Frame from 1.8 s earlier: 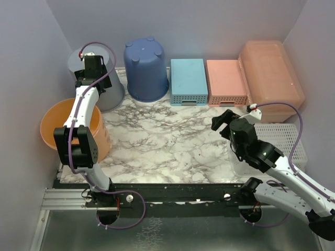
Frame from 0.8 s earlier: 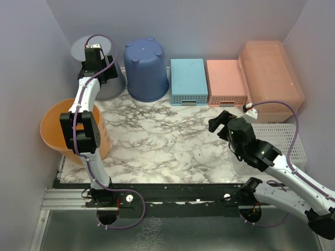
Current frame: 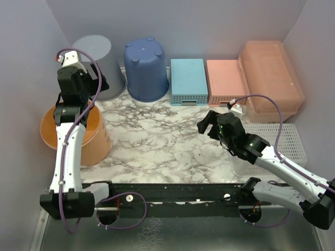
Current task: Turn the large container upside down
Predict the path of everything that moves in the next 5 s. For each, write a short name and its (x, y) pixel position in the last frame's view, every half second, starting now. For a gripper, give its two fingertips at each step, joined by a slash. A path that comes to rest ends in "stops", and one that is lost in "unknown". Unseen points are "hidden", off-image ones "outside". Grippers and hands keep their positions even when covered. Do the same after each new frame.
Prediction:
orange capybara bucket: (76, 131) (76, 131) (80, 130) (101, 124) (146, 120) (166, 120) (170, 120) stops
robot's left gripper: (84, 84)/(104, 77) (87, 112)/(104, 106) (103, 115)/(109, 114) (121, 115)/(121, 115) (170, 117)/(171, 117) (193, 123)/(198, 124) (172, 111)/(188, 114) (130, 103)/(150, 100) (132, 114)/(148, 111) (140, 114)/(150, 113) (145, 115)/(152, 115)
robot's right gripper: (199, 123)/(214, 128) (194, 124)/(209, 128) (193, 123)/(208, 128) (194, 123)/(209, 128) (210, 116)/(224, 123) (225, 113)/(239, 122) (211, 116)/(225, 123) (198, 116)/(208, 121) (194, 116)/(201, 120) (193, 118)/(197, 121) (195, 118)/(197, 120)

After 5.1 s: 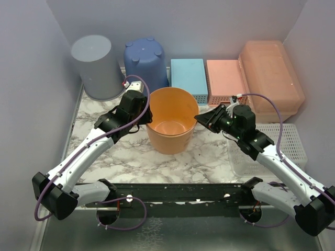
orange capybara bucket: (171, 120) (172, 121) (174, 122) (175, 122) (175, 122) (176, 123) (178, 122) (185, 119) (187, 119) (180, 127) (176, 129)
robot's left gripper: (145, 115)/(152, 115) (145, 117)/(156, 116) (145, 118)/(162, 117) (150, 117)/(157, 117) (150, 117)/(156, 117) (150, 117)/(156, 117) (146, 115)/(165, 114) (134, 111)/(154, 107) (114, 112)/(133, 105) (107, 116)/(125, 108) (98, 118)/(118, 109)
robot's right gripper: (195, 117)/(197, 119) (196, 118)/(198, 120) (201, 118)/(202, 120) (202, 118)/(203, 119) (200, 116)/(203, 118) (201, 116)/(202, 117) (205, 114)/(206, 114) (210, 110)/(211, 110) (203, 110)/(205, 109) (189, 116)/(191, 115) (171, 130)/(172, 128)

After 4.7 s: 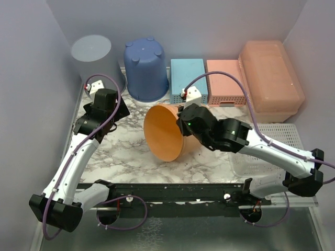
orange capybara bucket: (176, 131) (175, 127) (175, 125) (172, 127) (169, 128) (168, 128) (168, 129) (167, 129) (166, 130) (162, 130) (160, 134)
robot's left gripper: (104, 117)/(123, 109) (98, 118)/(118, 109) (111, 118)/(129, 110) (124, 119)/(140, 110) (133, 119)/(146, 111) (137, 118)/(148, 112) (137, 118)/(148, 112) (136, 118)/(148, 111) (123, 116)/(138, 107) (97, 121)/(110, 107) (89, 125)/(102, 111)
robot's right gripper: (180, 120)/(182, 119) (168, 135)/(170, 133) (169, 140)/(171, 138) (166, 139)/(168, 137) (163, 141)/(166, 138) (158, 140)/(163, 135) (153, 138)/(160, 132) (151, 135)/(153, 133) (148, 134)/(150, 132) (141, 140)/(143, 138) (133, 150)/(134, 149)

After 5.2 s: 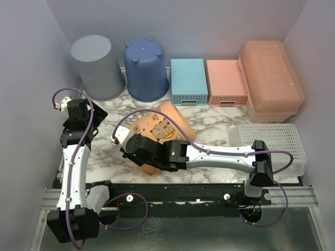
orange capybara bucket: (161, 137) (179, 145) (200, 144) (206, 143) (211, 142) (205, 144) (195, 147) (190, 150) stops
robot's left gripper: (89, 126)/(102, 112) (88, 126)/(102, 112) (96, 123)/(110, 111) (122, 113)/(135, 106) (143, 111)/(158, 109) (140, 110)/(156, 108) (141, 111)/(155, 109) (154, 121)/(166, 125) (159, 131)/(170, 135) (163, 128)/(173, 132) (166, 125)/(172, 127)
robot's right gripper: (130, 152)/(131, 150) (136, 160)/(137, 158) (141, 148)/(146, 142) (185, 117)/(202, 113) (219, 106)/(237, 112) (203, 105)/(218, 111) (187, 109)/(197, 111) (173, 115)/(184, 115) stops

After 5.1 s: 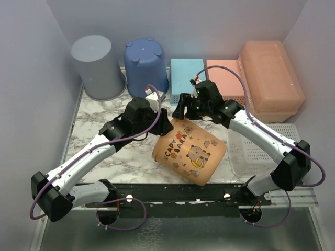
orange capybara bucket: (189, 151) (188, 149) (180, 139) (177, 135) (174, 135) (172, 133) (168, 130) (162, 131) (154, 142) (153, 145) (161, 145)
robot's left gripper: (166, 125)/(173, 127) (168, 123)/(170, 124) (157, 118)/(159, 119) (150, 116)/(153, 116) (146, 116)/(148, 116) (141, 116)/(144, 116) (135, 118)/(137, 117) (125, 125)/(127, 124) (122, 145)/(123, 145) (115, 136)/(122, 129) (124, 130)/(134, 124)
robot's right gripper: (173, 116)/(184, 116) (175, 113)/(189, 113) (188, 104)/(206, 106) (207, 106)/(223, 113) (191, 112)/(203, 115) (178, 111)/(189, 111) (168, 103)/(179, 103) (148, 100)/(159, 97) (139, 110)/(151, 107) (179, 116)/(193, 110) (178, 156)/(187, 150)

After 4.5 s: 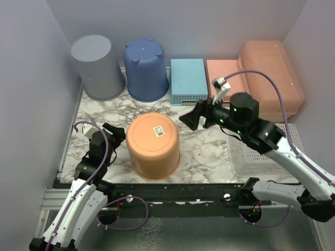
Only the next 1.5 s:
orange capybara bucket: (153, 145) (161, 145) (170, 118) (170, 118)
robot's left gripper: (114, 136)/(122, 129) (124, 130)/(134, 124) (132, 122)/(143, 114) (110, 112)/(128, 104)
robot's right gripper: (180, 117)/(194, 111) (178, 156)/(187, 150) (177, 122)/(193, 120) (213, 95)/(232, 98)

